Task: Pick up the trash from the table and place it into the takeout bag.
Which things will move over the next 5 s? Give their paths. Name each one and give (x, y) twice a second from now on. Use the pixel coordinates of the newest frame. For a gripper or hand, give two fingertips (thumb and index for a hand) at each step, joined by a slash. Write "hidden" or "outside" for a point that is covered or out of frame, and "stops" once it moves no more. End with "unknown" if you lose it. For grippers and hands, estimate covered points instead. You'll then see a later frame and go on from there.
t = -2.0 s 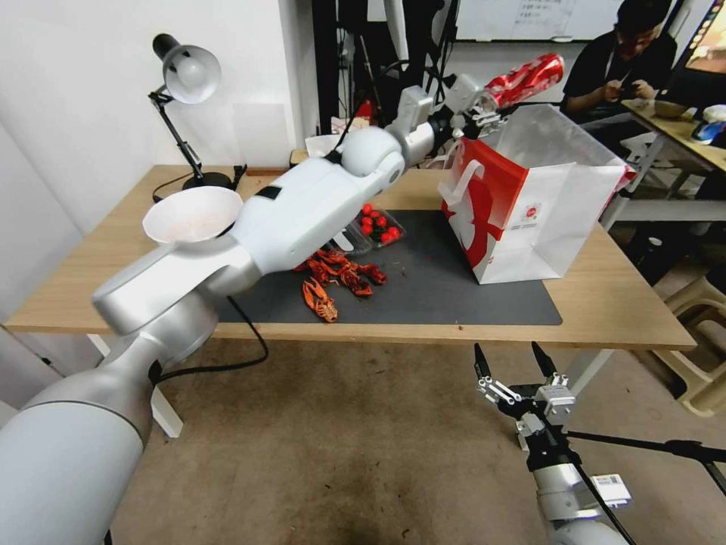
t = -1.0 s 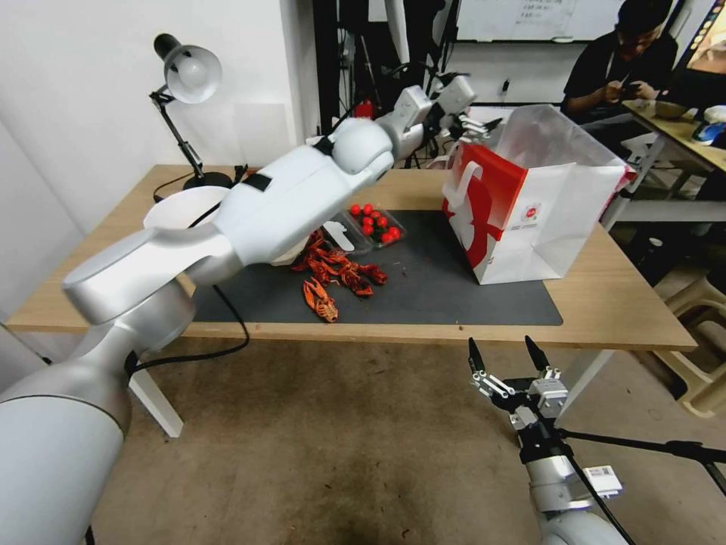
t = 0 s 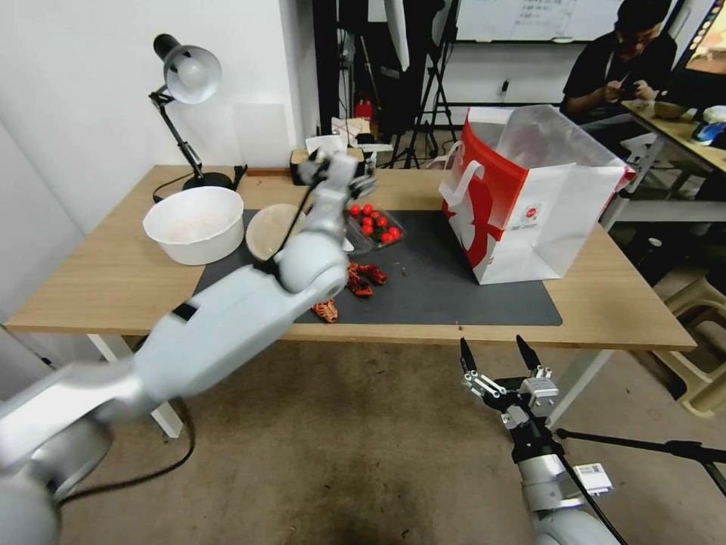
robot's left gripper: (322, 149)/(371, 162) (266, 210)/(316, 216) (236, 243)/(288, 243) (234, 284)/(286, 285) (235, 302)/(287, 303) (234, 307)/(285, 306) (245, 291)/(278, 266) (256, 266)/(278, 232) (266, 270)/(289, 238) (272, 262)/(285, 243) (276, 254)/(276, 254)
robot's right gripper: (516, 337)/(463, 341) (505, 332)/(452, 337) (497, 335)/(445, 341) (504, 333)/(451, 339) (511, 332)/(457, 337) (509, 333)/(455, 339) (502, 334)/(449, 341) (502, 334)/(448, 341) (510, 332)/(456, 339) (508, 335)/(455, 342) (504, 334)/(450, 341)

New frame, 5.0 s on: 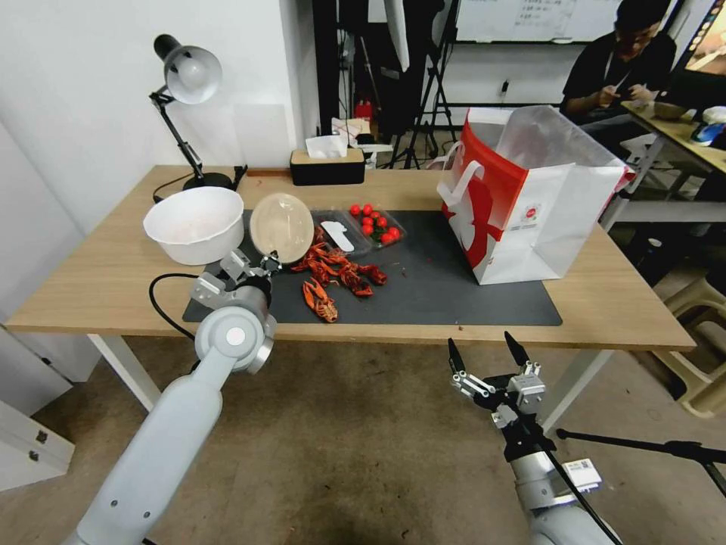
beige paper bowl: (281, 227) (280, 223) (278, 218) (275, 204) (295, 153) (365, 58) (492, 58) (547, 72) hidden hidden hidden
robot's left gripper: (276, 254)/(276, 254) (273, 249)/(273, 249) (274, 244)/(274, 244) (270, 233)/(270, 233) (286, 186)/(286, 186) (351, 95)/(351, 95) (475, 91)/(476, 91) (498, 104)/(498, 104) (510, 104)/(512, 106) (495, 81)/(524, 100) (423, 87)/(477, 105)
robot's right gripper: (504, 334)/(450, 341) (498, 335)/(445, 343) (495, 335)/(442, 343) (493, 335)/(440, 343) (489, 334)/(436, 343) (492, 334)/(439, 343) (507, 336)/(452, 343) stops

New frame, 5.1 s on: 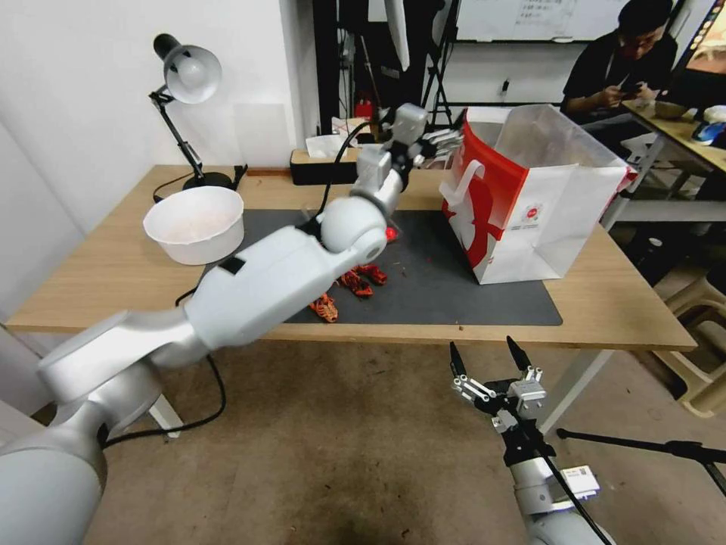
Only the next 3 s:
hand on the left: (619, 87)/(623, 94) (621, 89)/(624, 95) (621, 90)/(626, 97) (614, 84)/(609, 104) (594, 90)/(590, 103) (591, 102)/(585, 117) (610, 121)/(605, 132)
hand on the right: (640, 84)/(633, 94) (641, 85)/(633, 95) (635, 82)/(632, 94) (627, 86)/(622, 100) (593, 93)/(583, 107) (590, 100)/(582, 116) (617, 112)/(612, 127)
robot's left gripper: (406, 96)/(461, 111) (338, 141)/(391, 152) (308, 157)/(360, 166) (252, 210)/(307, 217) (227, 283)/(283, 286) (217, 339)/(272, 336) (214, 342)/(269, 339)
robot's right gripper: (507, 339)/(452, 345) (505, 340)/(450, 347) (502, 341)/(448, 347) (504, 342)/(449, 349) (528, 342)/(470, 346) stops

